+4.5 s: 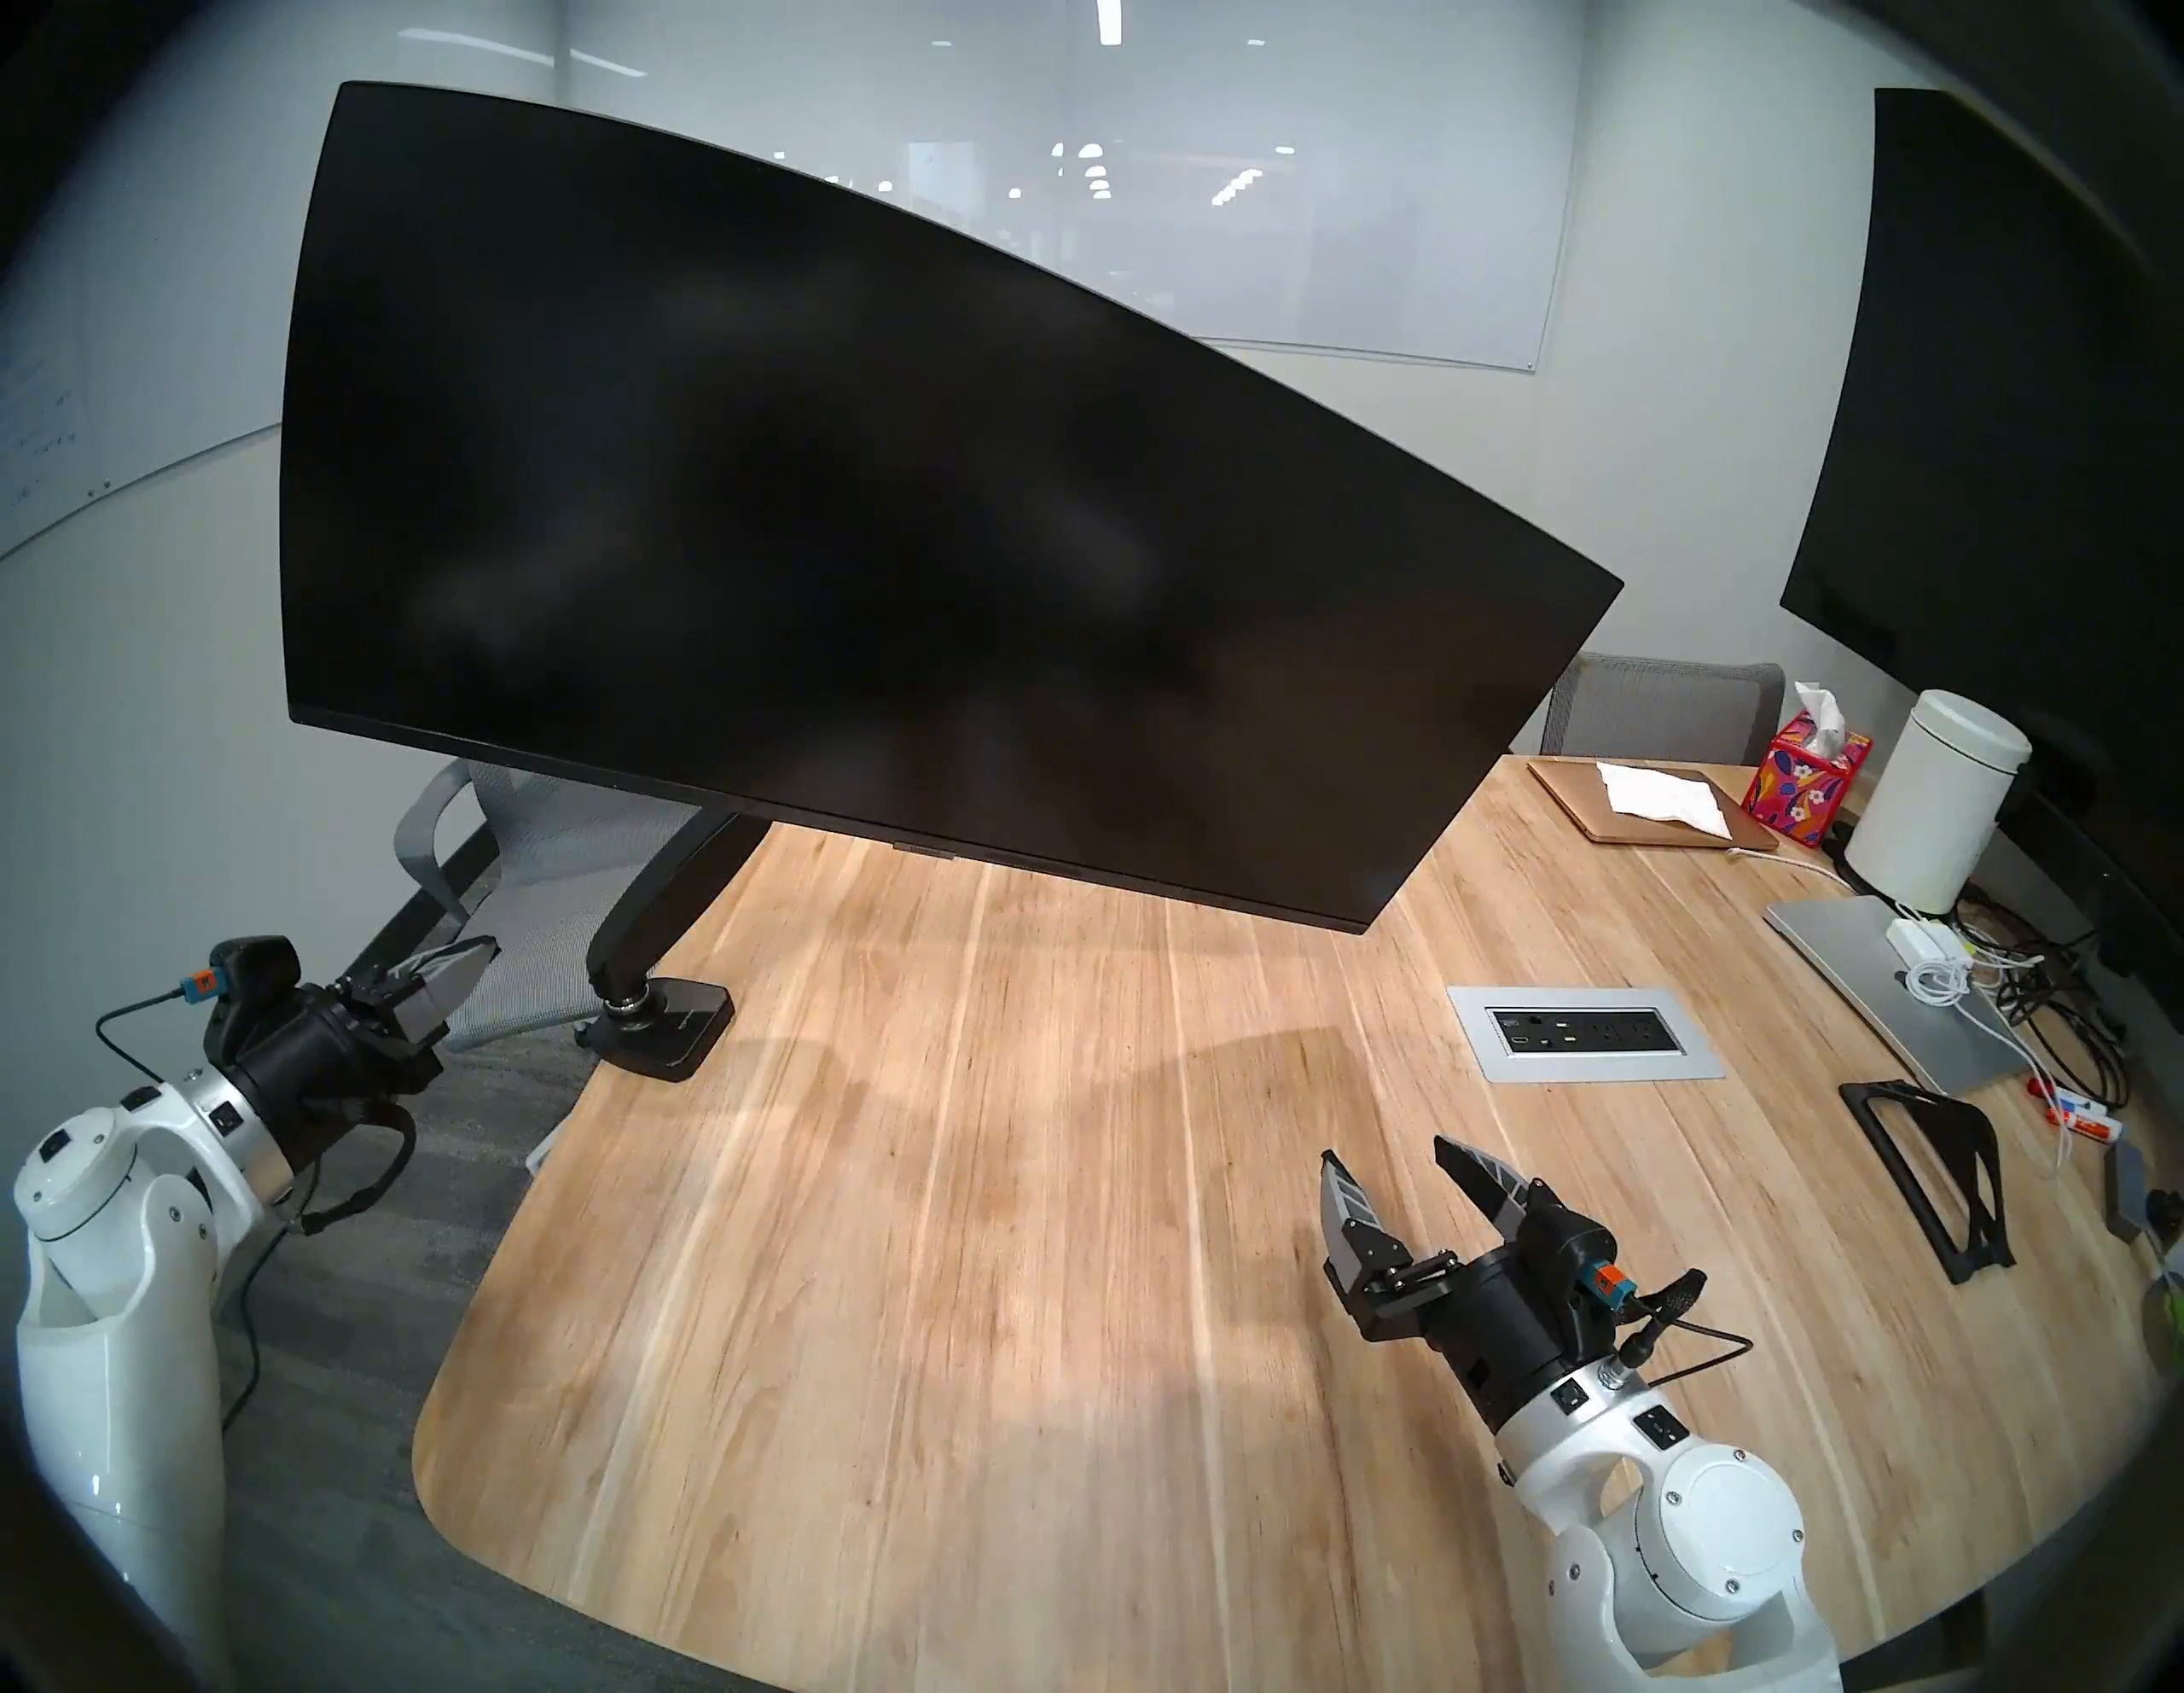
robot's left gripper: (484, 939)/(486, 940) (551, 1046)/(554, 1048) (557, 1110)/(559, 1112) (557, 1114)/(560, 1118) (550, 1113)/(586, 1195) stops
robot's right gripper: (1433, 1144)/(1328, 1162) (1432, 1144)/(1328, 1162) (1432, 1144)/(1328, 1162) (1432, 1144)/(1328, 1162) (1433, 1144)/(1328, 1162) (1433, 1144)/(1328, 1162) (1432, 1144)/(1328, 1162) (1432, 1144)/(1328, 1162) (1430, 1147)/(1326, 1164) (1400, 1157)/(1310, 1160) (1338, 1126)/(1258, 1129)

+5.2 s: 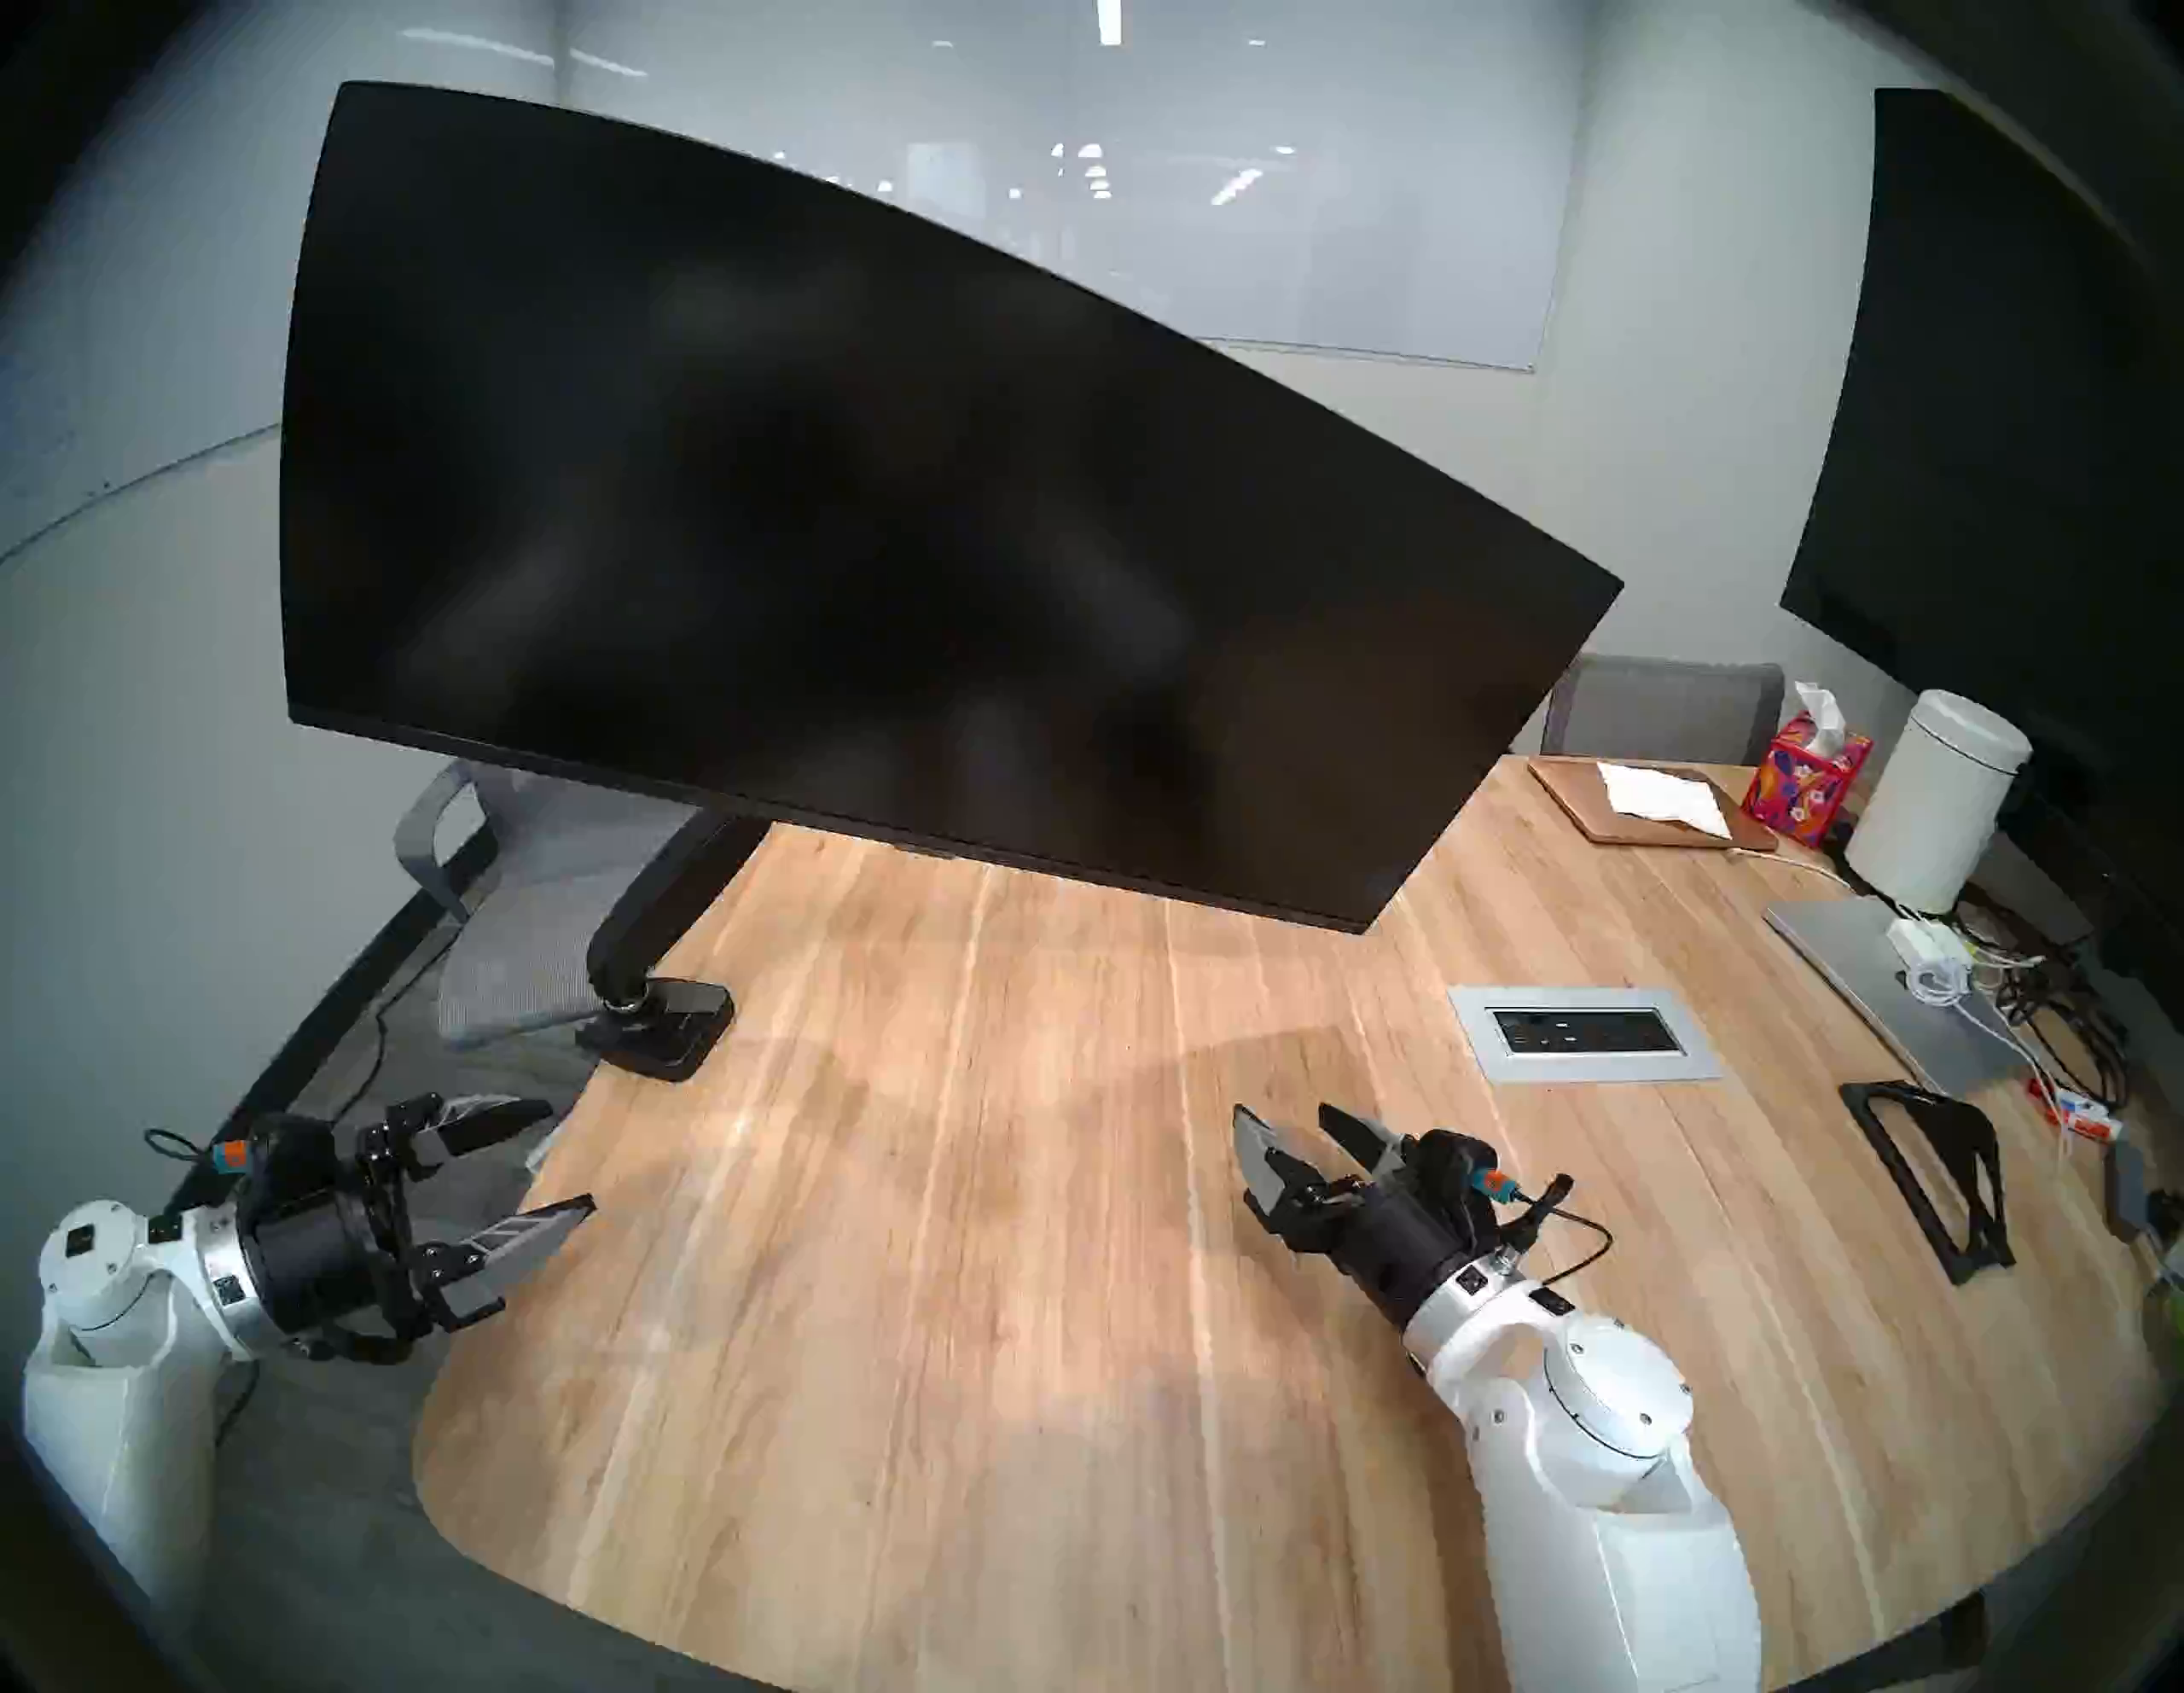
robot's right gripper: (1317, 1111)/(1238, 1117) (1294, 1064)/(1215, 1068) (1263, 1018)/(1187, 1017) (1244, 980)/(1173, 974) (1235, 955)/(1172, 942) (1211, 938)/(1153, 924) (1167, 921)/(1165, 920) (1176, 890)/(1173, 890) (1179, 892)/(1177, 892) (1185, 896)/(1183, 896) (1207, 886)/(1205, 887)

